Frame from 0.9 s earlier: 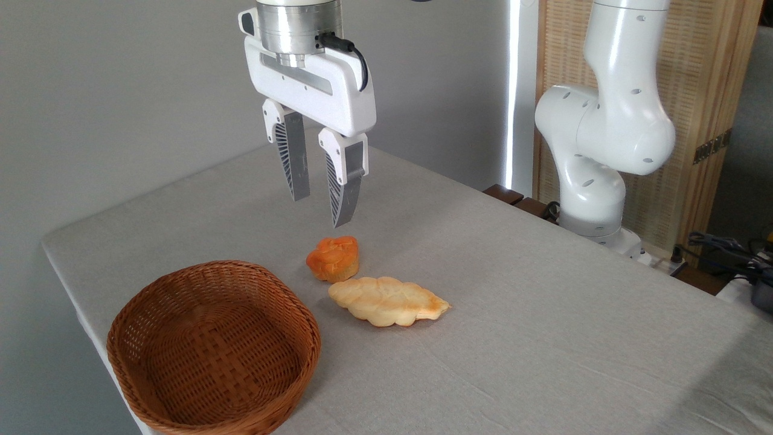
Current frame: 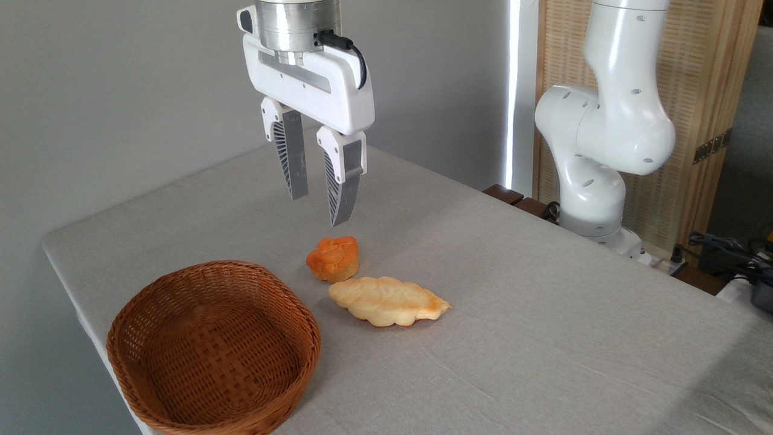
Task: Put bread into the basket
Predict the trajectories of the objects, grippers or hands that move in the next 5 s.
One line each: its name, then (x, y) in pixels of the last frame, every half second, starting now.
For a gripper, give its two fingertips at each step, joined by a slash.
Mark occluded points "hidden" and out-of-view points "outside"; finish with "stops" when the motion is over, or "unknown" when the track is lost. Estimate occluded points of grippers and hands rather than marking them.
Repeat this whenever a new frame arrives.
robot gripper: (300, 197)/(339, 224) (300, 197)/(339, 224) (300, 197)/(339, 224) (299, 196)/(339, 224) (298, 196)/(338, 224) (306, 202)/(344, 229) (317, 216)/(350, 243) (319, 228)/(345, 254) (321, 237)/(342, 262) (322, 242)/(341, 265) (323, 248)/(341, 267)

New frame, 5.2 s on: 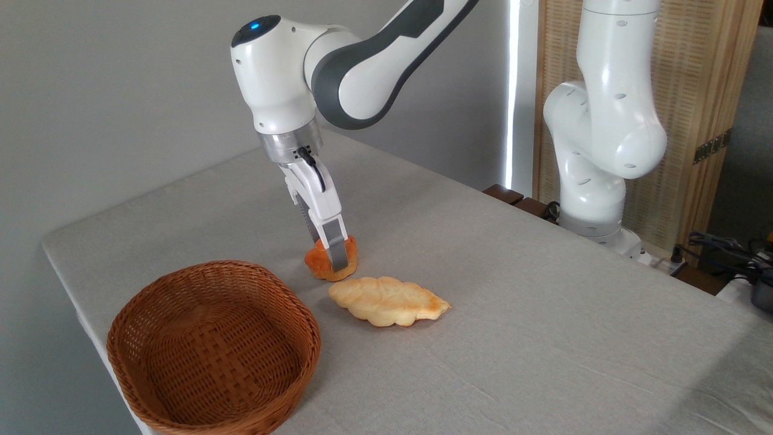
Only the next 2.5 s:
round orange bread bun: (332, 259) (306, 247) (275, 245) (224, 282) (213, 296) (219, 315)
robot gripper: (324, 250)/(341, 268) (298, 236)/(314, 253) (267, 232)/(282, 248) (217, 266)/(233, 288) (210, 268)/(229, 294) (223, 255)/(247, 288)

